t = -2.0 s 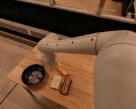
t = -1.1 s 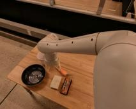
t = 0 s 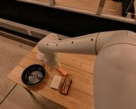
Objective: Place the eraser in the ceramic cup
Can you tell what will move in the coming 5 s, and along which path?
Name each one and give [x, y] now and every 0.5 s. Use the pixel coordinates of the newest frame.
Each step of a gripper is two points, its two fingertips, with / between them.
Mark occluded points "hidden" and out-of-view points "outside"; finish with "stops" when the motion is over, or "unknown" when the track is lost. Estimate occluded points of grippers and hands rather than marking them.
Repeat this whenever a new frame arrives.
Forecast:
robot's right gripper: [47, 71]/[61, 70] [47, 71]/[61, 70] [47, 71]/[61, 70] [48, 70]/[61, 69] [53, 61]/[66, 65] [59, 63]/[72, 67] [65, 66]/[78, 69] [59, 71]/[73, 72] [60, 72]/[74, 73] [60, 72]/[74, 73] [59, 73]/[73, 74]

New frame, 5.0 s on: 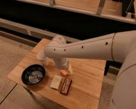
robot's right gripper: [59, 73]/[73, 74] [63, 73]/[76, 77] [69, 77]/[82, 82] [65, 82]/[79, 86] [60, 84]/[73, 88] [62, 82]/[74, 86] [61, 82]/[73, 85] [61, 81]/[73, 84] [63, 80]/[75, 84] [67, 80]/[74, 83] [69, 82]/[69, 82]

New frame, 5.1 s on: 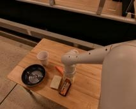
orange and black eraser: [65, 87] [65, 85] [65, 83] [65, 82] [65, 82] [63, 80] [63, 80] [63, 80] [63, 80] [61, 77] [61, 76]
robot's right gripper: [69, 82]/[70, 82] [70, 77]/[71, 77] [69, 77]/[70, 77] [69, 77]/[70, 77] [69, 77]/[70, 77] [67, 74]/[68, 75] [67, 74]/[68, 75] [67, 74]/[68, 75] [67, 74]/[68, 74] [65, 71]/[66, 71] [65, 71]/[66, 71]

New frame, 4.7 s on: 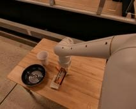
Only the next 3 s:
orange and black eraser: [61, 76] [61, 76] [61, 76] [61, 76] [58, 71] [54, 66] [50, 60]
robot's right gripper: [65, 71]/[66, 71] [65, 71]/[66, 71] [65, 71]/[66, 71] [65, 71]/[66, 71] [65, 71]/[66, 71] [60, 62]/[61, 62] [53, 55]/[54, 55]

